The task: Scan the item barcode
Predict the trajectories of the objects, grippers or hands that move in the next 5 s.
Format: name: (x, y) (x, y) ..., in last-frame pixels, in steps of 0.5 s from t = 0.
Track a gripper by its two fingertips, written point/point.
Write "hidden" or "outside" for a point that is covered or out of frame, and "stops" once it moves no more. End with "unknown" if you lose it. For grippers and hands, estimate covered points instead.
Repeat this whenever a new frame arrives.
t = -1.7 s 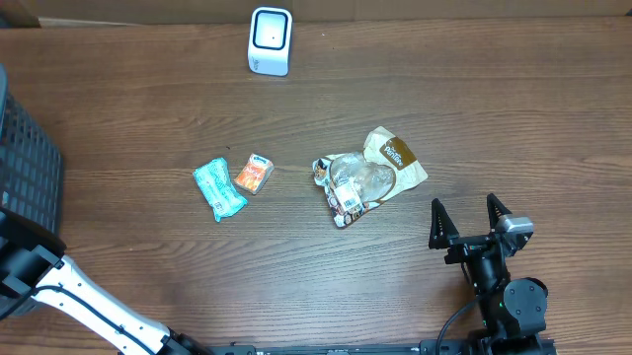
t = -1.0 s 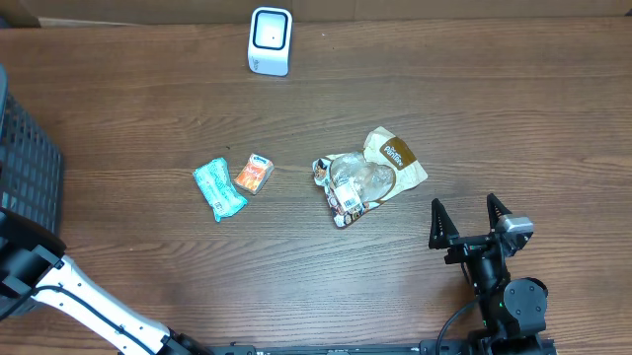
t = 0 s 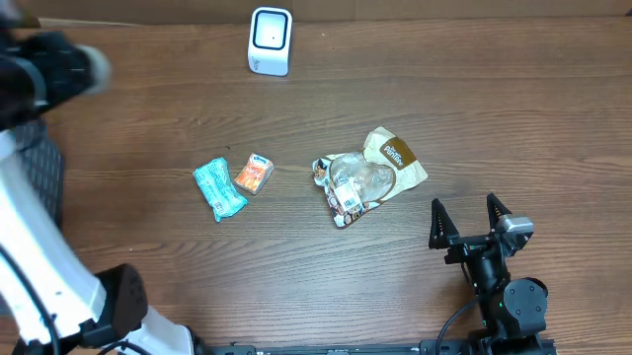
jar with green lid: (90, 69) (188, 102) (286, 134) (282, 125) (285, 137) (291, 140) (294, 148) stops
robot's left gripper: (53, 85)/(91, 63) (246, 98)/(279, 98) (269, 124)/(300, 127) (268, 113)/(296, 122) (275, 122)/(298, 136) (279, 123)/(301, 137) (283, 137)/(307, 148) (284, 140)/(311, 145) (279, 143)/(311, 149) (276, 143)/(313, 150) (271, 101)/(314, 108)

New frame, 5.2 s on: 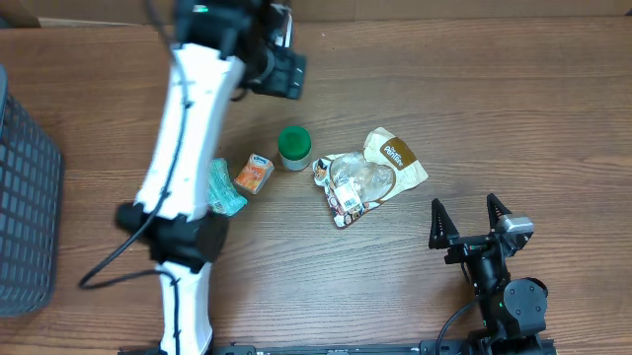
robot's left gripper: (244, 80)/(291, 85) (88, 65)/(147, 44) outside outside outside outside outside outside outside (196, 164)/(198, 163) (259, 203)/(261, 203)

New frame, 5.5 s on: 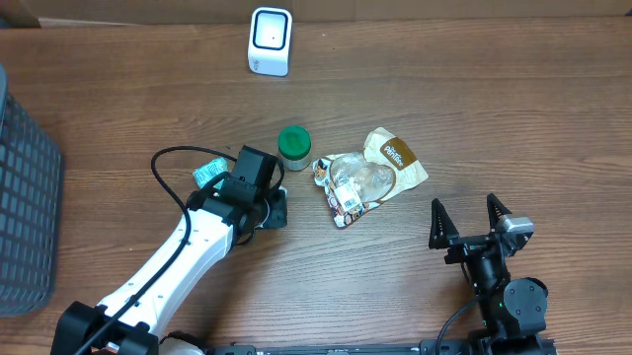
robot's left gripper: (268, 210)/(273, 210) (259, 206)/(289, 205) (162, 156)/(213, 142) (99, 177)/(146, 154) stops
robot's right gripper: (436, 203)/(485, 196) (436, 203)/(485, 196) (436, 203)/(485, 196) (436, 203)/(485, 196) (436, 203)/(485, 196) (436, 203)/(485, 196) (436, 203)/(485, 196) (436, 203)/(485, 196) (419, 214)/(464, 200) (406, 182)/(450, 170) (381, 169)/(416, 167)

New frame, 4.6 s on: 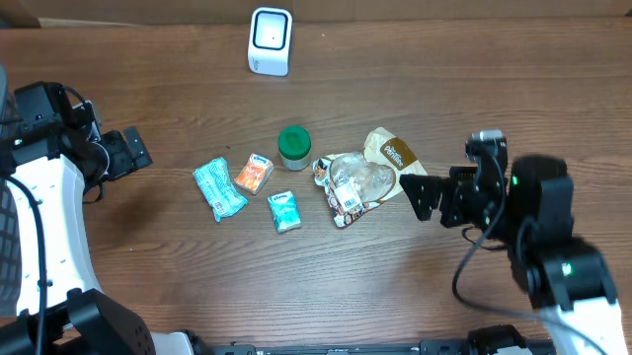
small teal tissue pack: (284, 212) (284, 212) (284, 212) (283, 213) (282, 205) (306, 163) (337, 113) (336, 114) (331, 113) (323, 107) (306, 77)
robot's right gripper: (402, 180)/(445, 171) (372, 167)/(405, 165) (301, 197)/(321, 195) (288, 211)/(303, 212) (288, 225)/(288, 225) (308, 138)/(308, 138) (343, 133)/(343, 133) (342, 131)/(342, 131) (335, 140)/(335, 140) (329, 108)/(329, 108) (308, 26)/(309, 26)

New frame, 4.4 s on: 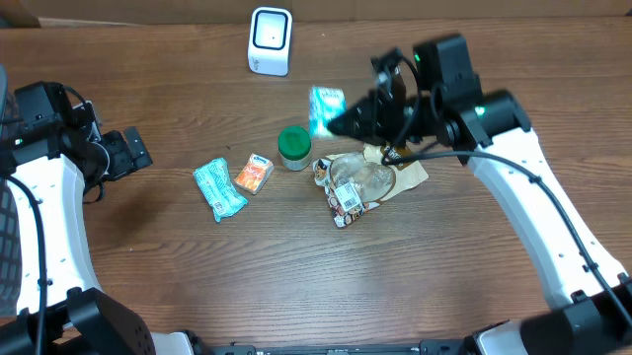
small teal tissue pack: (327, 112) (310, 83) (293, 54) (275, 25) (355, 63) (434, 102) (464, 125) (460, 138) (456, 151) stops
robot's right gripper: (332, 128)/(332, 128) (318, 35)/(318, 35) (292, 23)/(292, 23) (288, 29)/(288, 29) (318, 4)/(318, 4) (466, 100)/(466, 100) (454, 152)/(467, 157) (434, 132)/(467, 144) (358, 92)/(384, 87) (356, 122)/(379, 121) (386, 165)/(412, 167)

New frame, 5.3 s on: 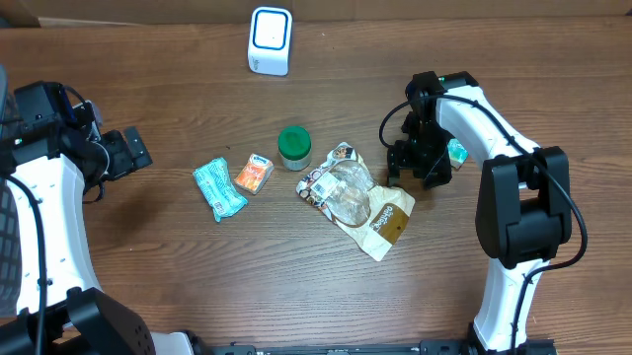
beige and brown snack bag with clear window: (357, 200) (357, 200) (357, 200) (357, 201) (362, 195) (367, 165) (365, 163) (362, 170) (359, 177) (371, 159) (377, 146)
robot's right gripper: (390, 186)/(423, 188) (385, 153)/(417, 147) (366, 188)/(388, 174) (359, 198)/(375, 187) (367, 193)/(367, 193) (377, 142)/(377, 142) (366, 164)/(381, 167) (361, 180)/(375, 182) (369, 184)/(369, 184) (383, 145)/(383, 145) (383, 156)/(383, 156)

